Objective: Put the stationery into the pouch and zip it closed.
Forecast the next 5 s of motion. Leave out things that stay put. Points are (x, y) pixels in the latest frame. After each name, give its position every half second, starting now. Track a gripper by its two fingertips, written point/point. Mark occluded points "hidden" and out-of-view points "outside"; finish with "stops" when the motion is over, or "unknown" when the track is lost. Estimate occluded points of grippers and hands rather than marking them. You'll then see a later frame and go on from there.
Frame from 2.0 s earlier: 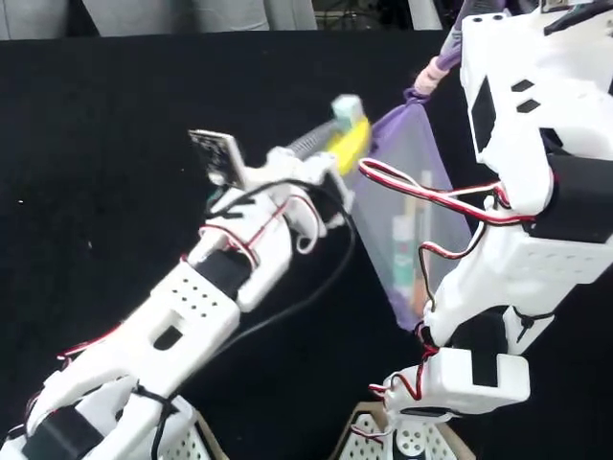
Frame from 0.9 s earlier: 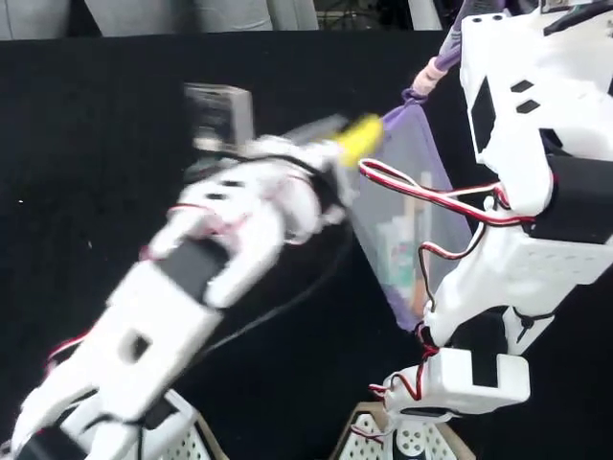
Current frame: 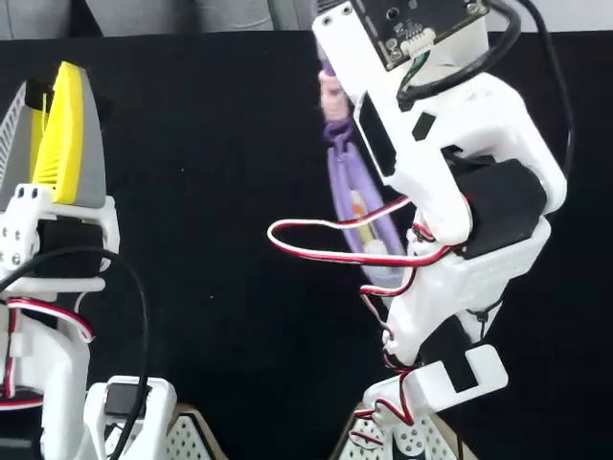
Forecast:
purple mesh zipper pouch: (369, 217) (341, 220) (306, 235) (315, 252) (317, 257) (316, 255) (310, 248) (310, 245) (308, 243) (308, 250) (307, 244)
green and white glue stick: (379, 259) hidden (317, 249) (342, 247) (343, 254) (341, 252) (335, 242) hidden hidden hidden hidden
left gripper: (29, 80)/(64, 62) (42, 82)/(77, 64) (91, 103)/(128, 94) (176, 191)/(215, 207) (211, 276)/(235, 307) (240, 253)/(260, 284) (226, 237)/(246, 266) (225, 232)/(245, 261) (231, 229)/(253, 260) (226, 223)/(262, 271) (233, 217)/(264, 264)
right gripper: outside outside (317, 5)/(327, 3) (352, 19)/(364, 12) (350, 21)/(362, 15) (345, 25)/(356, 19) (345, 25)/(356, 19) (343, 37)/(355, 31) (338, 68)/(348, 62) (330, 79)/(340, 72) (311, 148)/(318, 139)

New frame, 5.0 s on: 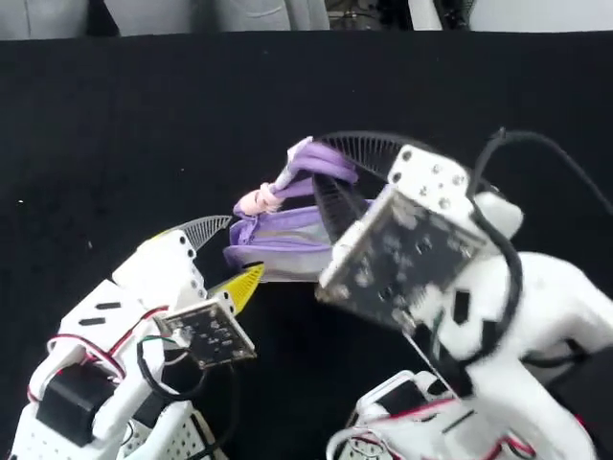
purple mesh zipper pouch: (306, 243) (308, 248) (311, 256) (288, 237) (245, 204) (210, 198) (189, 213) (189, 213) (199, 217) (206, 202) (220, 206)
pale blue and white eraser: hidden hidden hidden hidden hidden hidden hidden hidden (236, 236) (251, 227) hidden
green and white glue stick: hidden hidden hidden hidden hidden hidden hidden hidden (239, 220) (254, 213) hidden
left gripper: (233, 217)/(263, 264) (234, 223)/(266, 270) (249, 238)/(276, 280) (249, 237)/(264, 267) (223, 219)/(235, 241) (196, 209)/(215, 227) (190, 211)/(208, 225) (170, 210)/(189, 216) (123, 204)/(132, 207) (155, 223)/(193, 241) (169, 237)/(212, 258)
right gripper: (309, 147)/(316, 137) (331, 173)/(339, 162) (339, 182)/(349, 171) (367, 154)/(377, 144) (396, 127)/(406, 118) outside outside outside outside (369, 24)/(378, 19) outside

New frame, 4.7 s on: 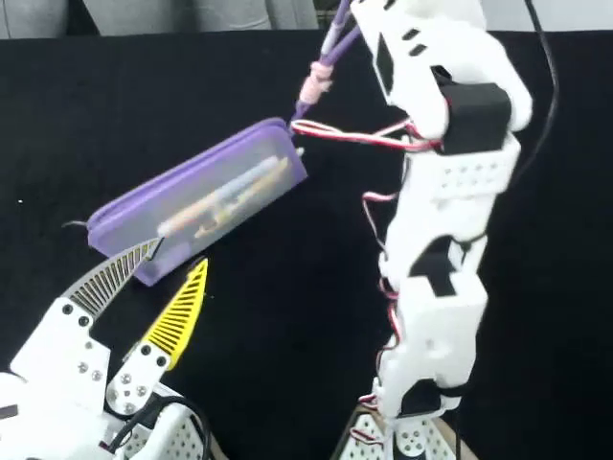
purple mesh zipper pouch: (197, 200) (235, 210) (273, 219) (301, 227) (285, 228) (262, 232) (263, 238) (276, 239) (270, 252) (269, 253) (270, 268)
green and white glue stick: hidden hidden hidden (276, 210) (276, 212) hidden hidden (303, 203) hidden hidden hidden
left gripper: (163, 238)/(207, 258) (172, 237)/(215, 257) (182, 236)/(223, 257) (189, 234)/(233, 258) (192, 229)/(249, 262) (206, 223)/(262, 256) (211, 218)/(264, 246) (192, 210)/(247, 234) (203, 237)/(256, 271) (214, 244)/(263, 281) (229, 273)/(275, 317)
right gripper: outside outside outside outside outside outside outside (279, 23)/(290, 13) (277, 23)/(289, 13) (271, 20)/(283, 10) (239, 9)/(250, 3)

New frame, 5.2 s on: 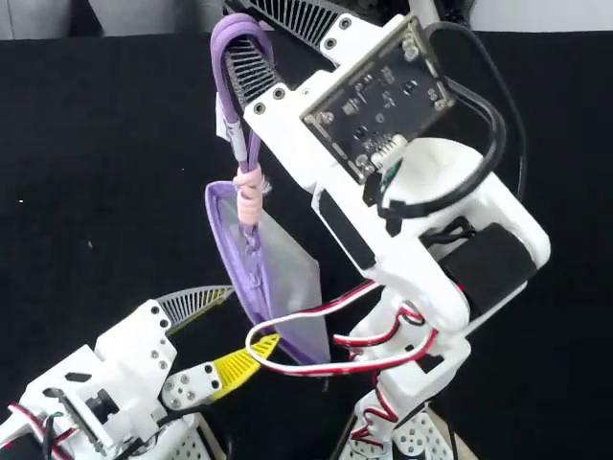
purple mesh zipper pouch: (271, 276) (261, 262) (251, 247) (250, 245) (250, 242) (251, 241) (248, 238) (243, 223) (249, 238) (249, 240) (241, 241)
green and white glue stick: hidden hidden (245, 220) (245, 217) (244, 214) (241, 211) (246, 211) (272, 199) (264, 212) (268, 216) (260, 221)
left gripper: (236, 287)/(280, 335) (213, 268)/(262, 308) (191, 249)/(245, 281) (182, 243)/(237, 262) (172, 234)/(228, 241) (165, 214)/(220, 216) (180, 211)/(233, 216) (170, 188)/(220, 187) (194, 194)/(242, 198) (194, 189)/(221, 196) (192, 202)/(213, 207)
right gripper: (224, 4)/(235, 0) outside outside outside outside outside outside outside (236, 19)/(246, 12) (275, 65)/(285, 54) (338, 44)/(349, 34)

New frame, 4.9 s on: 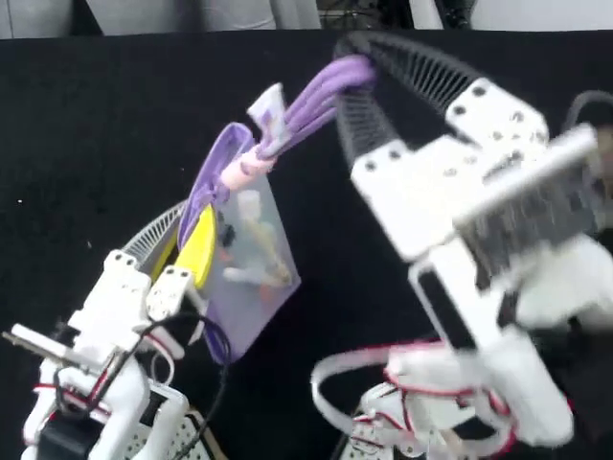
purple mesh zipper pouch: (239, 241) (245, 240) (251, 238) (244, 231) (228, 221) (212, 210) (285, 204) (284, 198) (263, 193) (259, 195) (254, 197)
pale blue and white eraser: hidden hidden hidden hidden hidden hidden (330, 241) (318, 228) (305, 215) (300, 215) (296, 215)
green and white glue stick: (258, 221) (270, 220) (282, 219) (277, 212) (261, 202) (244, 192) (318, 211) (317, 204) (296, 191) (290, 191) (285, 191)
left gripper: (191, 199)/(211, 204) (200, 213)/(220, 220) (210, 227)/(228, 237) (194, 231)/(231, 246) (161, 228)/(230, 249) (128, 225)/(228, 253) (52, 231)/(167, 227) (38, 231)/(154, 219) (43, 231)/(156, 219) (49, 235)/(158, 222) (56, 240)/(160, 226)
right gripper: (338, 44)/(349, 34) outside outside outside outside (335, 4)/(346, 0) (334, 48)/(345, 44) (308, 68)/(319, 64) (281, 86)/(292, 82) (272, 132)/(284, 128) (264, 179)/(276, 175)

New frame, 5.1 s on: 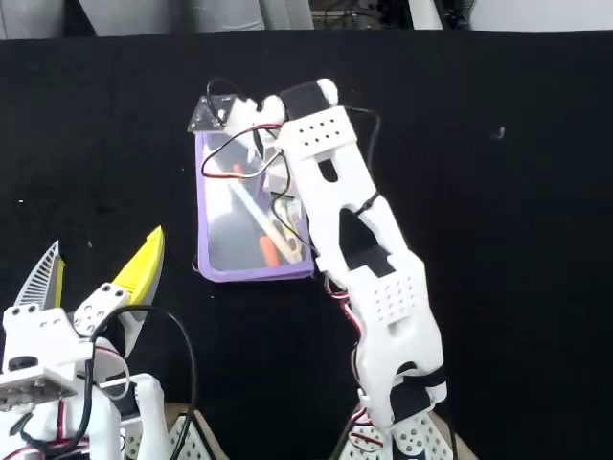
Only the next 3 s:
left gripper: (57, 241)/(160, 226) (97, 243)/(160, 235) (136, 245)/(160, 243) (148, 259)/(157, 259) (135, 282)/(144, 279) (121, 294)/(129, 292) (120, 296)/(127, 294)
right gripper: (262, 188)/(274, 184) (318, 126)/(330, 119) (373, 63)/(386, 54) (405, 88)/(418, 78) (415, 172)/(426, 162) (392, 246)/(402, 237) (381, 286)/(391, 278)

